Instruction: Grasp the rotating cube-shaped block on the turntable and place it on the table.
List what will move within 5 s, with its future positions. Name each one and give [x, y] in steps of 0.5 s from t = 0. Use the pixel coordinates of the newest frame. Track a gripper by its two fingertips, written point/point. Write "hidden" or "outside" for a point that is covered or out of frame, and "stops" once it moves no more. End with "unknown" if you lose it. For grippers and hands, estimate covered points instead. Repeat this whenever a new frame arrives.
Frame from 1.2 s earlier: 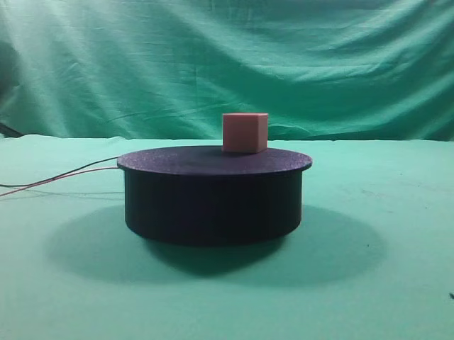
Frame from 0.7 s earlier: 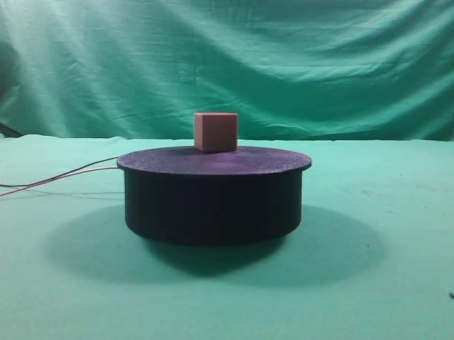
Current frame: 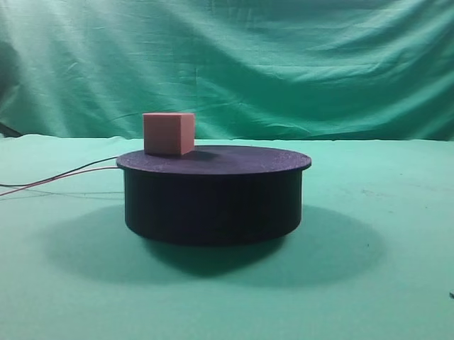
pink cube block: [169, 134] [158, 137] [175, 140] [215, 142] [253, 140] [275, 134] [371, 73] hidden hidden hidden hidden
black robot gripper: outside outside [360, 85]/[378, 93] [287, 50]/[346, 80] [244, 74]/[320, 105] [243, 122]/[301, 124] [328, 83]/[369, 77] [392, 111]/[419, 106] [421, 185]/[434, 178] outside outside

